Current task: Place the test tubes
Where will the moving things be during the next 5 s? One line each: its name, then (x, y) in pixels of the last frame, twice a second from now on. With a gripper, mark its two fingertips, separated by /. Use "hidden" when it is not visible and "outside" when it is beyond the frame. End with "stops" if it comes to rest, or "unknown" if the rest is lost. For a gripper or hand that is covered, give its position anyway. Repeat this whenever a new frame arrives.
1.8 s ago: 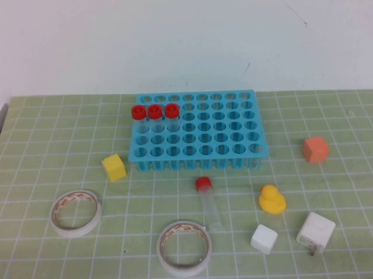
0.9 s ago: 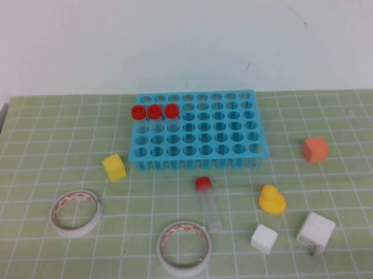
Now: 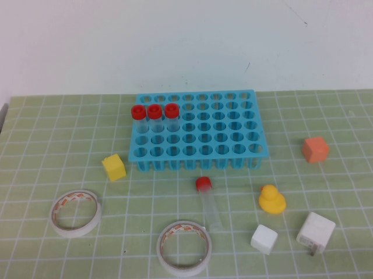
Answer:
clear test tube with red cap: (209, 204) (209, 204) (209, 204) (209, 204) (209, 204) (209, 204) (209, 204) (209, 204) (199, 201) (196, 200) (196, 198)
right gripper: outside outside outside outside outside outside (206, 214)/(217, 195) (196, 214)/(202, 194) (203, 219)/(214, 197) (205, 221)/(214, 199) (200, 219)/(208, 197)

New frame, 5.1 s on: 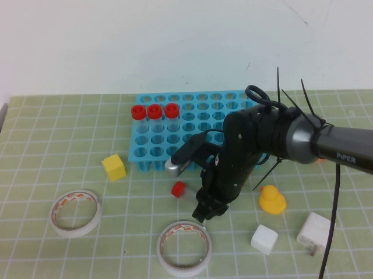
clear test tube with red cap: (196, 198) (166, 159) (131, 143) (70, 207) (50, 219) (37, 232) (32, 248) (29, 249) (28, 232) (33, 188) (96, 130)
left gripper: outside outside outside outside (13, 208)/(0, 206) (12, 208)/(0, 204) (18, 212)/(1, 213) (22, 213)/(1, 214) (24, 201)/(2, 198) (34, 159)/(8, 152) (104, 105)/(84, 95)
right gripper: (198, 218)/(207, 196) (174, 187)/(181, 166) (142, 179)/(151, 156) (74, 230)/(92, 209) (51, 243)/(70, 220) (36, 254)/(52, 228) (23, 265)/(38, 236) (29, 265)/(45, 234) (55, 260)/(74, 228) (104, 268)/(129, 235) outside

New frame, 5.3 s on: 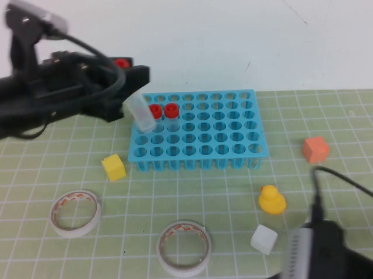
clear test tube with red cap: (135, 96) (168, 100) (193, 104) (191, 106) (189, 109) (188, 114) (188, 121) stops
left gripper: (146, 73)/(129, 60) (183, 83)/(166, 70) (211, 90)/(194, 78) (207, 93)/(191, 82) (205, 96)/(189, 86) (206, 94)/(185, 83) (210, 90)/(182, 78) outside outside outside outside

